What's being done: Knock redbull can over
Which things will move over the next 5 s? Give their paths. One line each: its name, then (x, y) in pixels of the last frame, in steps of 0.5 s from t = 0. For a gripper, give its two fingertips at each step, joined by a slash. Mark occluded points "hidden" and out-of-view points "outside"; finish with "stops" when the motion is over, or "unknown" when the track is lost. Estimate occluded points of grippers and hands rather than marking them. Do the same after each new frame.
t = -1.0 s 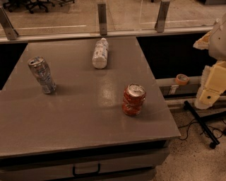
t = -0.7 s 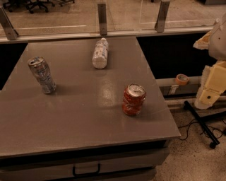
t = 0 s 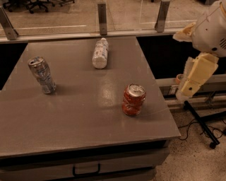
silver and blue Red Bull can: (42, 75) (42, 75) (42, 75) (42, 75) (42, 75) (42, 75) (42, 75) (42, 75) (42, 75) (44, 74) (48, 71)
robot gripper: (180, 99)/(174, 37) (147, 97)/(141, 37) (114, 95)/(112, 42) (106, 97)/(110, 42) (86, 106)/(101, 53) (57, 104)/(80, 58) (36, 98)/(61, 57) (35, 99)/(54, 63) (34, 99)/(47, 69) (38, 87)/(46, 69) (46, 85)/(51, 69)

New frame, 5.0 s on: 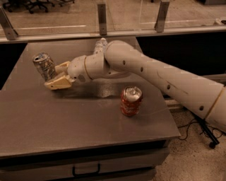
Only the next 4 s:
silver and blue Red Bull can: (48, 71) (41, 58) (40, 52) (42, 60) (49, 72) (55, 78) (53, 84) (52, 90) (52, 91)
robot gripper: (46, 85)/(51, 69) (44, 74)/(46, 60) (48, 69)/(48, 57) (53, 73)/(54, 61) (61, 83)/(60, 69) (67, 87)/(65, 74) (66, 92)/(64, 78) (62, 98)/(60, 80) (56, 104)/(56, 76)

